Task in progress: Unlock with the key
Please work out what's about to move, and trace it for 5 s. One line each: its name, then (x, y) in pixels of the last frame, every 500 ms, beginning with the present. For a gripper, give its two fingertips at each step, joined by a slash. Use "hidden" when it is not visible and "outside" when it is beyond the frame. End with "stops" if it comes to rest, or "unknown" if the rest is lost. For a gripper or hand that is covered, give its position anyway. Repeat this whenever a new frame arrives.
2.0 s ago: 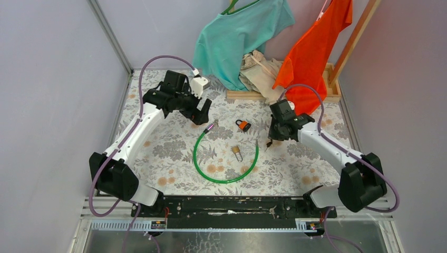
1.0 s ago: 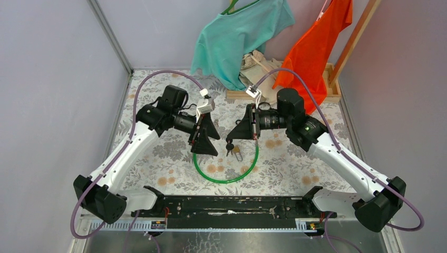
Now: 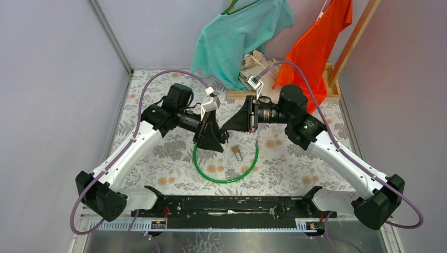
black-headed keys: (225, 136) (226, 138) (223, 140) hidden hidden (215, 142) (213, 138) (211, 135) (218, 138) (230, 139) (242, 140)
robot's left gripper: (226, 143)/(225, 150) (225, 146)/(225, 146) (217, 145)/(217, 145) (206, 133)/(206, 133) (207, 126)/(207, 126) (208, 117)/(208, 117) (207, 115)/(207, 115) (206, 114)/(206, 114) (202, 105)/(202, 115) (205, 107)/(211, 134) (202, 110)/(208, 132)
robot's right gripper: (223, 126)/(223, 126) (222, 128)/(222, 128) (222, 134)/(225, 131) (221, 119)/(226, 120) (212, 121)/(215, 123) (209, 129)/(211, 130) (209, 129)/(209, 130) (207, 128)/(207, 128) (217, 125)/(217, 125) (226, 134)/(226, 134) (235, 135)/(235, 135)

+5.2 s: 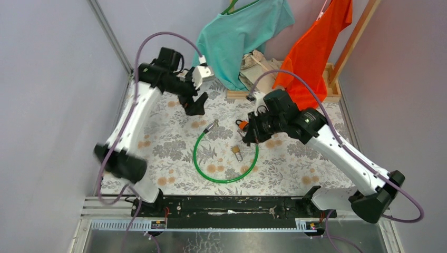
black-headed keys: (247, 140) (256, 143) (262, 145) (269, 147) (269, 147) (269, 148) (270, 148) (270, 148) (269, 147) stops
orange and black padlock: (243, 125) (244, 124) (246, 124) (247, 123) (247, 123) (247, 123) (247, 123) (243, 121) hidden (223, 147) hidden
robot's left gripper: (198, 96)/(205, 113) (222, 110)/(231, 117) (230, 117)/(237, 122) (232, 117)/(240, 122) (239, 107)/(249, 112) (236, 110)/(244, 114) (234, 110)/(242, 115) (229, 115)/(237, 122) (220, 132)/(226, 143) (214, 133)/(219, 147) (216, 147)/(220, 156)
robot's right gripper: (245, 140)/(245, 140) (266, 148)/(266, 148) (270, 146)/(270, 146) (268, 146)/(268, 146) (268, 147)/(268, 147) (268, 148)/(268, 148) (269, 148)/(269, 148) (269, 147)/(269, 147) (269, 147)/(269, 147) stops

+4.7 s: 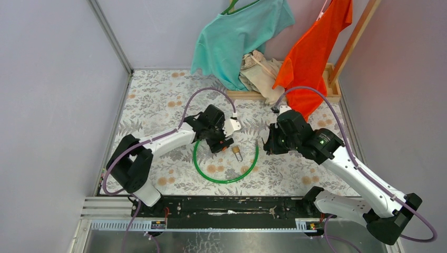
orange and black padlock: (223, 147) hidden hidden hidden hidden hidden (223, 169) (223, 182) (212, 176) (213, 165) (213, 166)
robot's left gripper: (217, 136)/(222, 149) (217, 150)/(220, 157) (217, 151)/(219, 155) (215, 151)/(215, 151) (213, 155)/(213, 155) (206, 147)/(206, 147) (212, 173)/(212, 173) (213, 184)/(213, 184) (200, 181)/(200, 181) (207, 166)/(207, 166) (210, 168)/(210, 168)

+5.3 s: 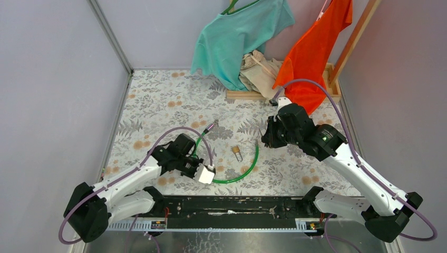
robot's left gripper: (203, 173)/(203, 173) (201, 165)/(197, 178) (210, 163)/(205, 181) (210, 160)/(209, 174) (209, 162)/(211, 176) (212, 160)/(214, 172) (207, 162)/(208, 175) (209, 160)/(208, 174) (210, 160)/(211, 174) stops

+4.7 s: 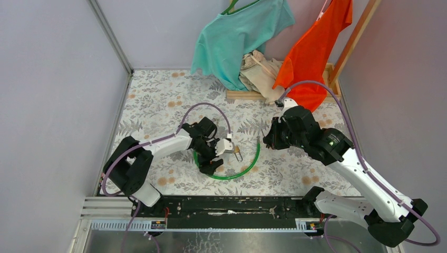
orange and black padlock: hidden hidden hidden (216, 142) (216, 148) hidden hidden (204, 157) stops
robot's left gripper: (212, 161)/(213, 174) (211, 161)/(213, 172) (210, 162)/(210, 170) (221, 133)/(219, 143) (223, 144)/(220, 155) (208, 149)/(209, 157) (202, 157)/(205, 164) (200, 151)/(206, 167) (187, 121)/(196, 139) (193, 146)/(193, 167) (195, 164)/(189, 178)

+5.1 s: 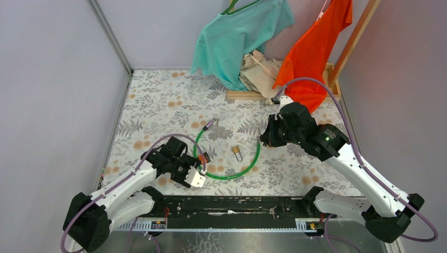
robot's left gripper: (194, 165)/(189, 178) (197, 163)/(191, 174) (197, 164)/(193, 171) (197, 164)/(195, 168) (196, 165)/(195, 165) (201, 161)/(201, 161) (207, 159)/(207, 159) (207, 157)/(207, 163) (209, 155)/(208, 169) stops

